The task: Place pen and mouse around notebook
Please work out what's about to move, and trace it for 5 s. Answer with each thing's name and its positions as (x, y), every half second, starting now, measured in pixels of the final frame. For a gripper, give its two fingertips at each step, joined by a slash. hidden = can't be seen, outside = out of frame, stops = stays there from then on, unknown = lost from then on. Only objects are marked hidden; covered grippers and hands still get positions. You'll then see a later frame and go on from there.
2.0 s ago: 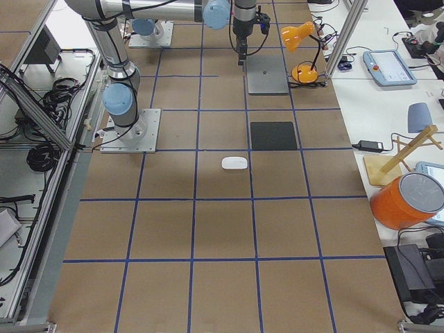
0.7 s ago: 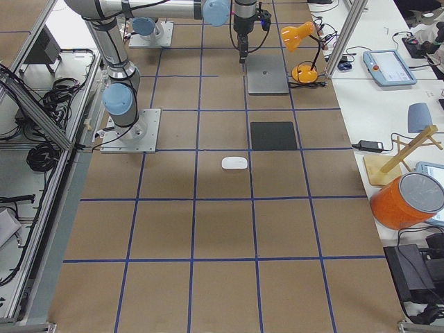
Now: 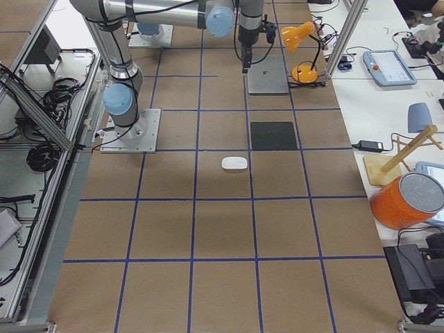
white computer mouse: (234, 163) (234, 163) (234, 163) (234, 163) (234, 163) (234, 163) (240, 157) (256, 140) (267, 127) (271, 129) (275, 130)
pink pen: hidden hidden hidden (229, 12) (229, 12) (229, 12) (229, 12) (229, 12) (228, 10) (236, 12) (244, 14)
robot's left gripper: outside outside outside outside/(233, 3) (233, 4)/(232, 10) (232, 7)/(230, 13) (231, 9)/(230, 15) (231, 12)/(230, 14) (230, 10)/(229, 11) (236, 5)/(236, 6) (244, 12)/(245, 13)
robot's right gripper: (244, 57)/(245, 71) (241, 101)/(242, 116) (237, 137)/(239, 153) (235, 150)/(236, 167) (235, 154)/(236, 171) (234, 157)/(235, 172) (235, 158)/(236, 169) (256, 137)/(257, 147) (266, 124)/(267, 134) (268, 126)/(269, 136) (275, 120)/(277, 135)

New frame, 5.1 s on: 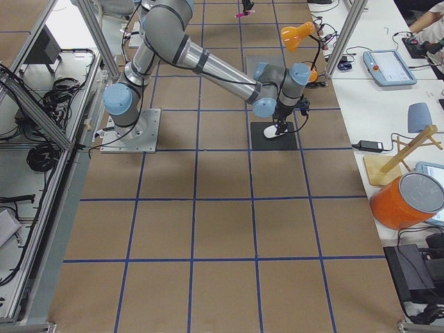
pink pen: (245, 14) (243, 29) (241, 44) (239, 53) (236, 61) (234, 68) (233, 71) (232, 73) stops
robot's left gripper: (245, 14)/(246, 15) (246, 27)/(248, 28) (243, 42)/(245, 44) (238, 54)/(241, 55) (234, 63)/(236, 64) (233, 68)/(236, 68) (232, 71)/(235, 71) (232, 72)/(234, 72) (231, 72)/(234, 73) (228, 68)/(240, 71) (240, 49)/(253, 54)
robot's right gripper: (275, 119)/(277, 134) (271, 98)/(274, 113) (252, 64)/(256, 79) (241, 56)/(246, 70) (240, 54)/(244, 69) (238, 50)/(241, 64) stops

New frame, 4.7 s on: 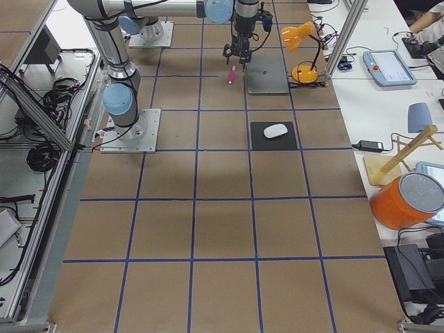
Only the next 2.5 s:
robot's left gripper: (230, 63)/(244, 67) (243, 39)/(255, 45) (249, 12)/(255, 21) outside/(248, 7) outside/(240, 3) outside/(233, 1)

